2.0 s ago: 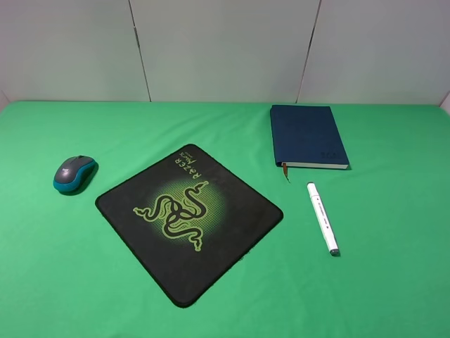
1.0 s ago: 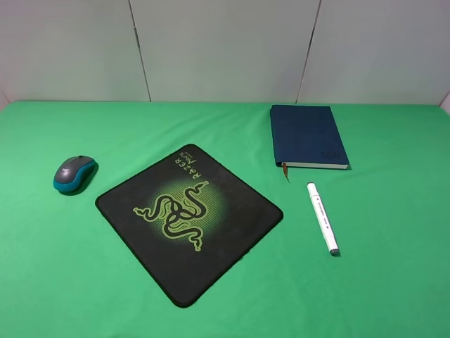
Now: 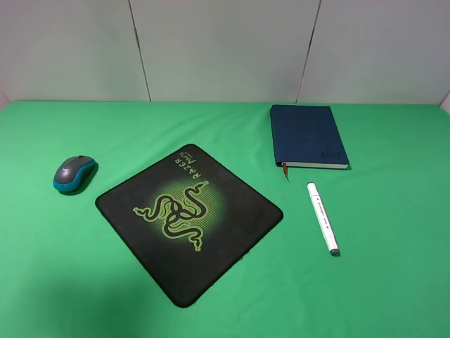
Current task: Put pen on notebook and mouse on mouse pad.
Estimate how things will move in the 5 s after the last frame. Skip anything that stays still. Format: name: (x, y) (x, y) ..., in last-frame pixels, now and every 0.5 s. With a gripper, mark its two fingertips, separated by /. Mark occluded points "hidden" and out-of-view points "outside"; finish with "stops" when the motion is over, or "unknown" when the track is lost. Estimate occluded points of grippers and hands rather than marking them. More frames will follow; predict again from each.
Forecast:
grey and teal computer mouse: (75, 174) (75, 174) (75, 174) (75, 174) (75, 174) (75, 174) (74, 169) (77, 145) (123, 161) (151, 174) (168, 186)
left gripper: outside outside (21, 145)/(80, 145) (34, 155)/(89, 157) (48, 165)/(98, 170) (62, 173)/(95, 177) (63, 167)/(91, 172) (65, 144)/(97, 149) (111, 160)/(143, 166) (136, 169)/(172, 178) (148, 174)/(190, 186)

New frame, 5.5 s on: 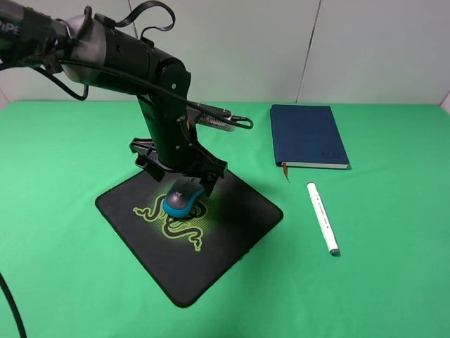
left gripper: (160, 180)/(209, 195) (155, 174)/(208, 191) (120, 127)/(185, 146) (23, 83)/(106, 104) outside outside outside outside outside outside outside

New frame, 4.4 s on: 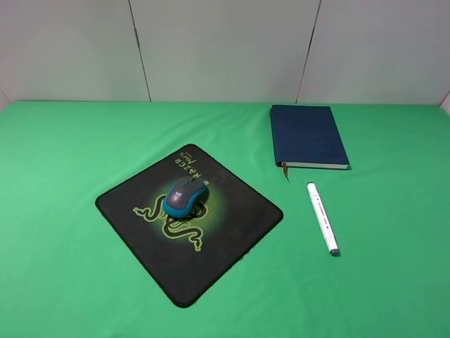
right gripper: outside outside outside outside outside (317, 201)/(368, 180) (303, 215)/(348, 198) (304, 218)/(340, 204) (305, 221)/(332, 211) (314, 222)/(321, 218) (312, 218)/(320, 213)

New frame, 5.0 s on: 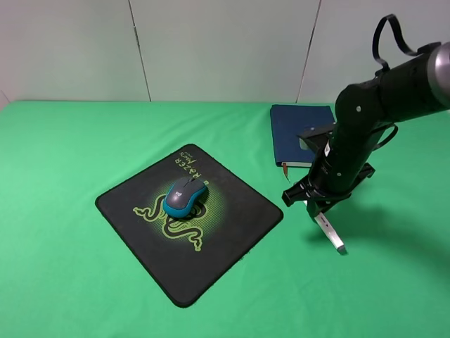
white marker pen: (320, 218) (314, 175) (305, 136) (309, 134) (312, 134) stops
right gripper: (312, 218)/(320, 213) (308, 175)/(317, 172) (300, 135)/(310, 132) (304, 133)/(313, 131) (303, 134)/(317, 131) (291, 135)/(324, 129) (292, 124)/(332, 119) (299, 86)/(345, 83) (307, 61)/(362, 56) (343, 83)/(408, 75) (416, 175)/(449, 166)

